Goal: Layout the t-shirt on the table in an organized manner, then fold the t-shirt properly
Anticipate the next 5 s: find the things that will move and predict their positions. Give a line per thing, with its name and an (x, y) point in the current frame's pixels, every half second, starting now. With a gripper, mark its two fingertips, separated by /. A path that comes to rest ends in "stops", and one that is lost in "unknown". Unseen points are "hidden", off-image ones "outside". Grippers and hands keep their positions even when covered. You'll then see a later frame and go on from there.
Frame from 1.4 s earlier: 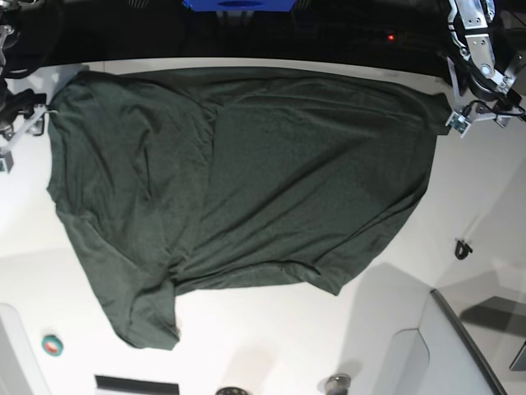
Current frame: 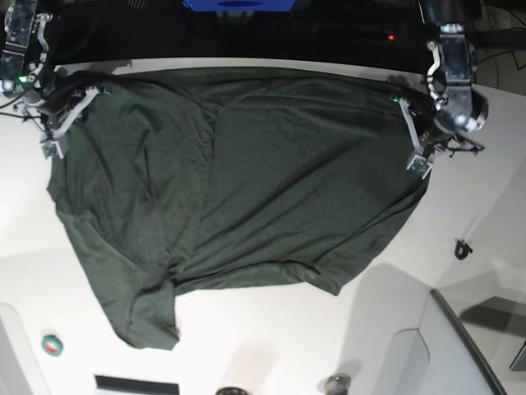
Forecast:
dark green t-shirt: (222, 179) (222, 176) (222, 172) (221, 169) (219, 167) (219, 167) (218, 167) (218, 168) (219, 168) (218, 175) (217, 180)
robot's left gripper: (418, 141)/(417, 140) (427, 121)/(427, 121) (444, 117)/(444, 117) (432, 129)/(432, 128) (436, 140)/(435, 140) (449, 149)/(449, 149) (416, 174)/(416, 174) (407, 185)/(407, 185) (424, 197)/(424, 197) (417, 219)/(417, 219) (425, 230)/(425, 230)
robot's right gripper: (91, 123)/(86, 123) (80, 123)/(75, 123) (61, 140)/(56, 140) (57, 141)/(53, 141) (51, 147)/(47, 147) (51, 148)/(46, 147) (66, 164)/(61, 164) (81, 176)/(76, 177) (79, 180)/(75, 180) (77, 195)/(73, 195) (70, 200)/(66, 200)

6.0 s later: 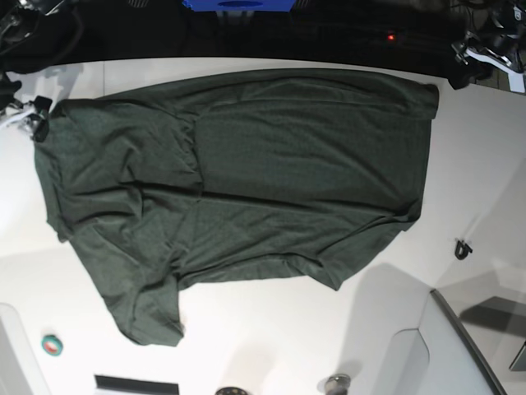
robot's left gripper: (477, 78)/(456, 86) (474, 88)/(451, 94) (463, 96)/(440, 103) (436, 102)/(414, 110) (427, 104)/(418, 107) (423, 103)/(422, 104) (428, 103)/(427, 103) (429, 103)/(428, 103) (429, 102)/(428, 103) (437, 101)/(436, 101) (440, 117)/(439, 117)
robot's right gripper: (42, 145)/(8, 132) (44, 130)/(10, 118) (44, 131)/(10, 119) (43, 131)/(9, 119) (66, 127)/(37, 112) (54, 121)/(50, 118) (56, 118)/(44, 113) (72, 133)/(53, 120) (67, 110)/(66, 109) (60, 103)/(59, 102) (67, 126)/(66, 125)

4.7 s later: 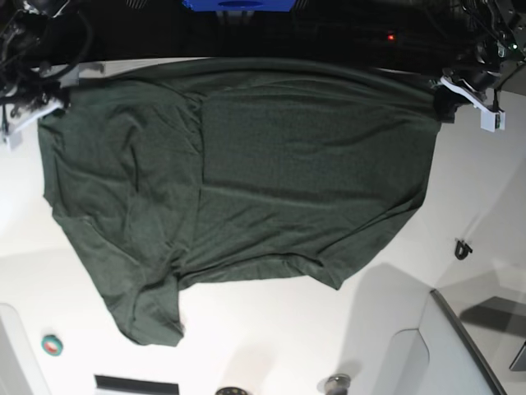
dark green t-shirt: (219, 172) (218, 182) (217, 189) (216, 190) (215, 191) (215, 192) (215, 192) (215, 192) (213, 197) (210, 200) (207, 202)
robot's left gripper: (441, 111)/(440, 111) (439, 126)/(437, 127) (429, 145)/(428, 146) (427, 154)/(426, 155) (427, 154)/(425, 155) (427, 154)/(426, 154) (427, 154)/(426, 154) (428, 154)/(426, 154) (429, 159)/(427, 159) (429, 183)/(427, 184) (428, 194)/(427, 194)
robot's right gripper: (64, 116)/(63, 116) (67, 134)/(66, 133) (62, 144)/(62, 143) (72, 149)/(61, 136) (77, 131)/(59, 114) (77, 136)/(70, 128) (77, 145)/(76, 144) (93, 164)/(92, 163) (76, 165)/(73, 159) (65, 172)/(57, 155) (66, 170)/(57, 153)

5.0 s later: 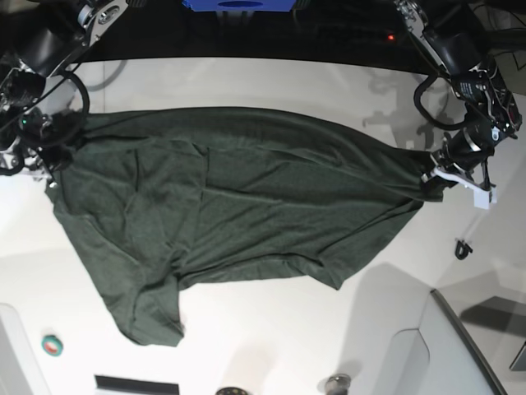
robot's left gripper: (428, 192)/(427, 193) (439, 179)/(416, 193) (454, 134)/(425, 140) (468, 97)/(468, 97) (471, 91)/(470, 91) stops
robot's right gripper: (66, 170)/(57, 154) (58, 164)/(46, 151) (83, 116)/(66, 112) (204, 105)/(183, 119) (253, 106)/(235, 123) (255, 100)/(238, 116) (247, 107)/(246, 108) (251, 120)/(250, 121) (263, 102)/(247, 119) (254, 110)/(251, 114) (253, 116)/(252, 116)

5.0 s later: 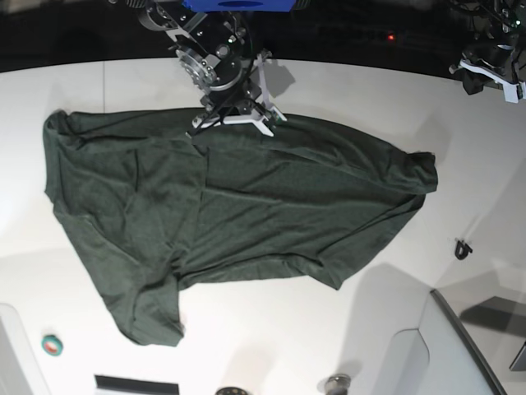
robot's right gripper: (254, 118)/(253, 119) (255, 152)/(255, 152) (241, 180)/(239, 182) (273, 150)/(253, 176) (323, 150)/(309, 178) (325, 163)/(309, 185) (315, 170)/(307, 180) (293, 193)/(292, 193) (309, 158)/(293, 174) (316, 164)/(301, 178) (308, 172)/(307, 173)

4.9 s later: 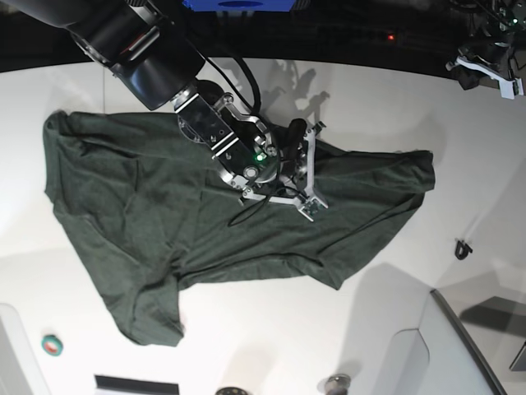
robot's left gripper: (466, 87)/(466, 87) (466, 87)/(466, 87) (474, 109)/(474, 109) (440, 165)/(428, 167) (439, 167)/(415, 175) (431, 172)/(406, 182) (424, 173)/(412, 178) (423, 179)/(423, 179) (426, 206)/(426, 206) (429, 216)/(406, 229) (453, 163)/(429, 184)
robot's right gripper: (309, 171)/(308, 172) (304, 184)/(303, 185) (325, 173)/(308, 188) (295, 160)/(277, 173) (273, 159)/(253, 170) (273, 157)/(253, 168) (267, 156)/(247, 167) (267, 156)/(247, 167) (267, 156)/(247, 167) (267, 148)/(247, 159) (255, 151)/(234, 162)

